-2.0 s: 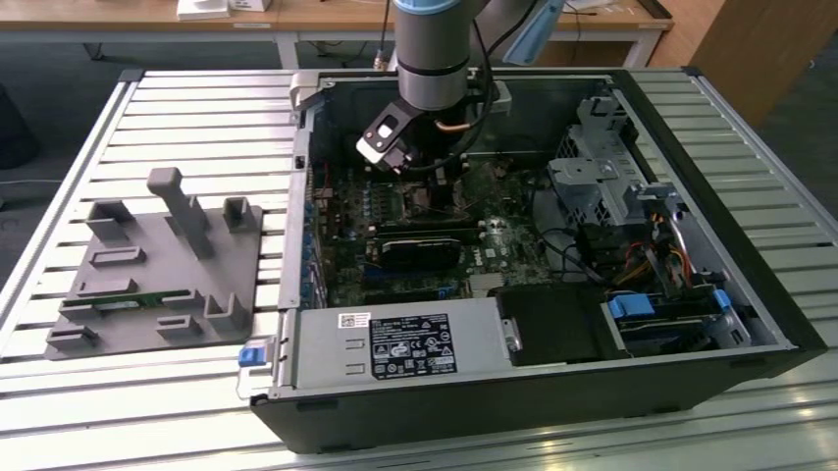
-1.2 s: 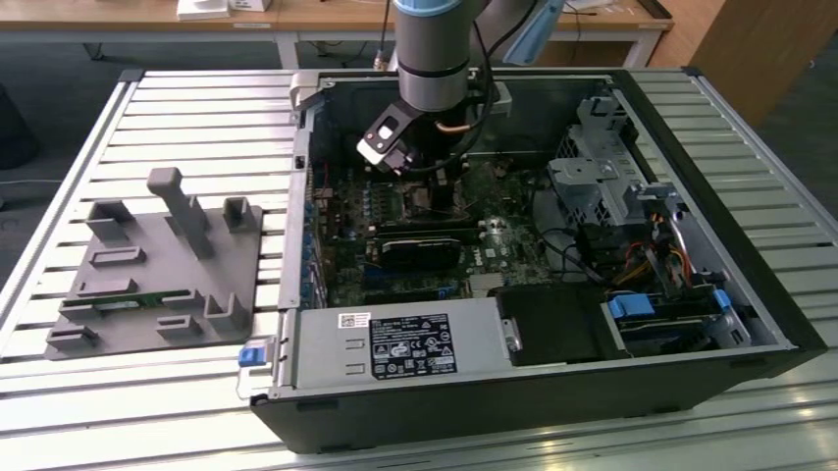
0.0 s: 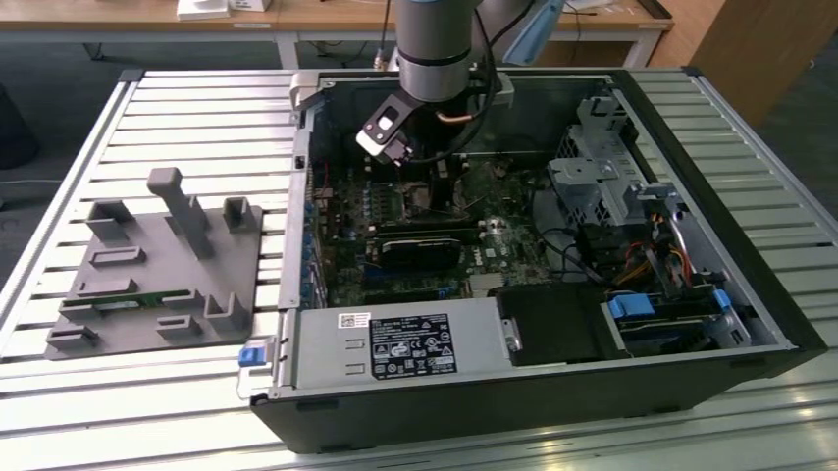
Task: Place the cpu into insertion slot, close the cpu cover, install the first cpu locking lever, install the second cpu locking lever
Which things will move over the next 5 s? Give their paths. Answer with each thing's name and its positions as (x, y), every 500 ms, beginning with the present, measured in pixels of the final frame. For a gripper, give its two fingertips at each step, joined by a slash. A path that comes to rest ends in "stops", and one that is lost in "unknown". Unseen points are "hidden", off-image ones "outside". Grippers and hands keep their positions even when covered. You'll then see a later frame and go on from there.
gripper: (437, 218)/(431, 192) (435, 213)/(430, 191) (432, 207)/(430, 197) (431, 201)/(430, 197) (431, 198)/(431, 198) (431, 197)/(431, 197) (431, 197)/(431, 196) (431, 195)/(431, 195) (432, 194)/(431, 193) (432, 191)/(432, 190) (432, 186)/(432, 185)

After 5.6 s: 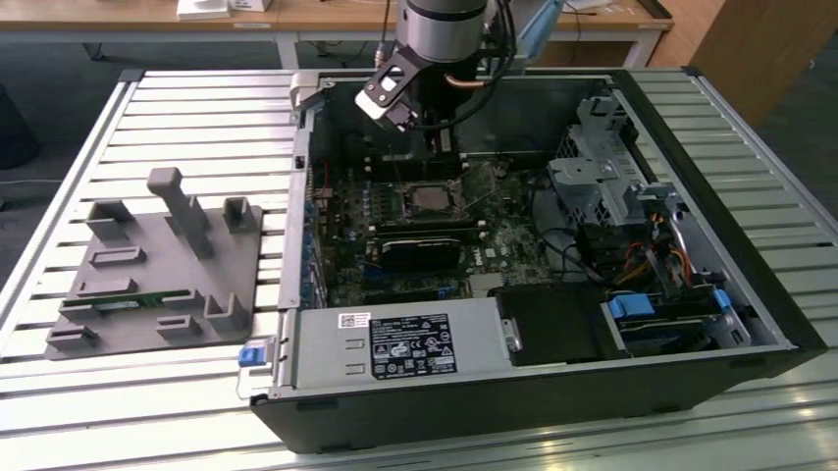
gripper: (433, 179)/(433, 179) (433, 177)/(433, 177) (434, 181)/(434, 180) (442, 181)/(441, 181) (452, 181)/(451, 180) (453, 179)/(452, 179) (465, 178)/(465, 178) (473, 178)/(473, 177) (475, 178)/(475, 178) (478, 179)/(478, 179) (483, 179)/(483, 179)

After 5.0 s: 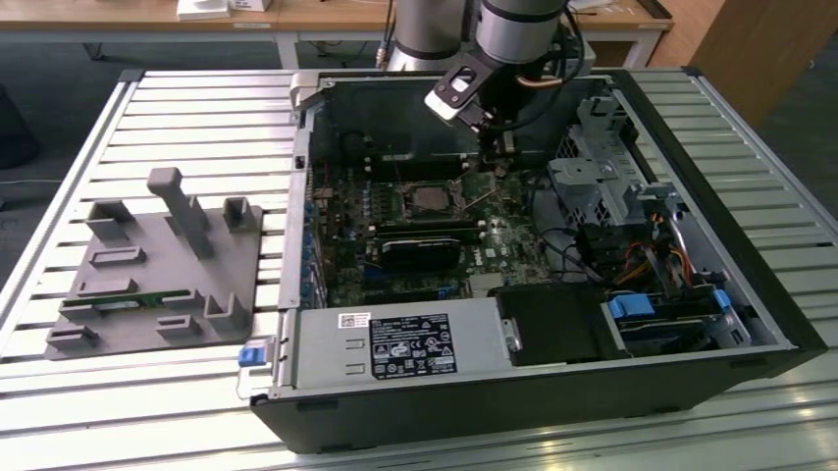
gripper: (483, 179)/(483, 179) (486, 180)/(486, 179) (488, 179)/(488, 179) (491, 179)/(491, 178) (496, 178)/(496, 178) (501, 178)/(501, 177) (505, 178)/(505, 178) (506, 180)/(506, 180) (505, 184)/(505, 183) (499, 184)/(498, 184) (493, 185)/(493, 184)

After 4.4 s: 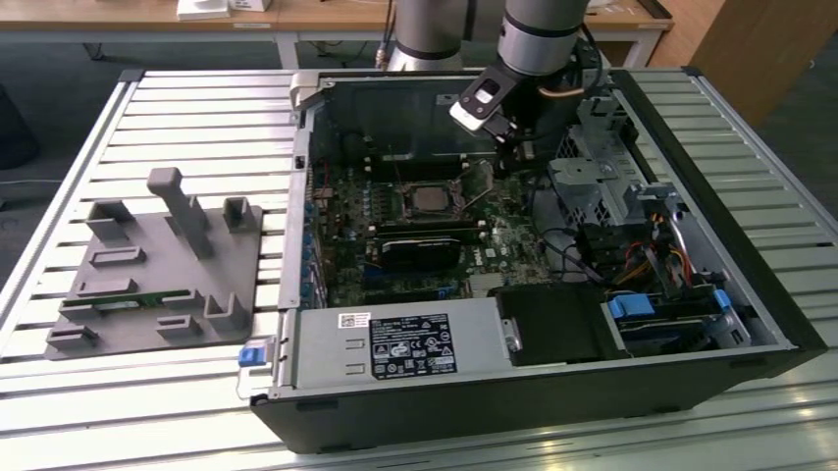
metal cpu locking lever: (477, 200) (474, 198) (472, 197) (470, 195) (467, 195) (462, 193) (458, 192) (457, 192) (456, 192) (450, 194) (445, 196)
gripper: (500, 184)/(500, 184) (493, 185)/(493, 184) (489, 185)/(489, 184) (488, 182)/(487, 182) (485, 181)/(484, 181) (475, 182)/(474, 181) (469, 182)/(469, 182) (467, 183)/(467, 183) (466, 186)/(466, 185) (454, 189)/(453, 188) (450, 192)/(450, 191)

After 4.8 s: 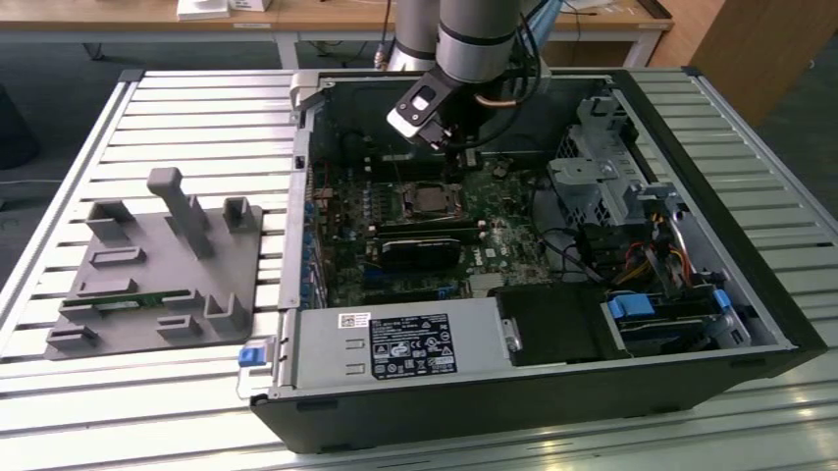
metal cpu locking lever: (446, 195) (444, 197) (440, 200) (436, 204) (435, 206) (433, 208) stops
gripper: (451, 190)/(451, 190) (448, 194)/(448, 194) (442, 197)/(442, 197) (433, 199)/(433, 198) (431, 200)/(430, 200) (423, 201)/(423, 201) (419, 203)/(419, 203) stops

